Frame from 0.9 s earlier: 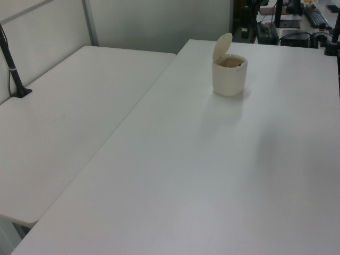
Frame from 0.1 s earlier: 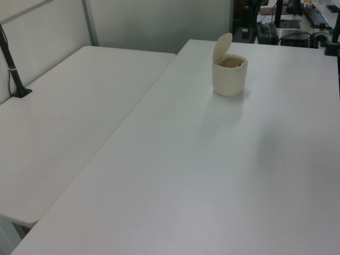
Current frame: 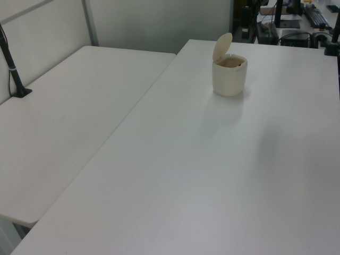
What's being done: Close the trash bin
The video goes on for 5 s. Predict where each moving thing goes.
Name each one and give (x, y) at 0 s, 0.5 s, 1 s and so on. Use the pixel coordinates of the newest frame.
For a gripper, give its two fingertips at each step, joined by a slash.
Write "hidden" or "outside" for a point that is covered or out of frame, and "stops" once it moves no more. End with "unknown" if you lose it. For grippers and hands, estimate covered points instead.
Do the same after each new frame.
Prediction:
cream trash bin lid: (222, 47) (222, 47) (222, 47) (222, 47) (222, 47) (222, 48) (226, 50) (229, 57) (229, 61) stops
gripper: (252, 28)/(245, 38) (250, 34)/(247, 39) (249, 37)/(249, 37) (237, 28)/(237, 28) (227, 19)/(227, 19) (226, 30)/(226, 30) (232, 41)/(232, 41) (235, 55)/(235, 55) (235, 63)/(235, 63) (234, 60)/(234, 60) (237, 45)/(236, 45)

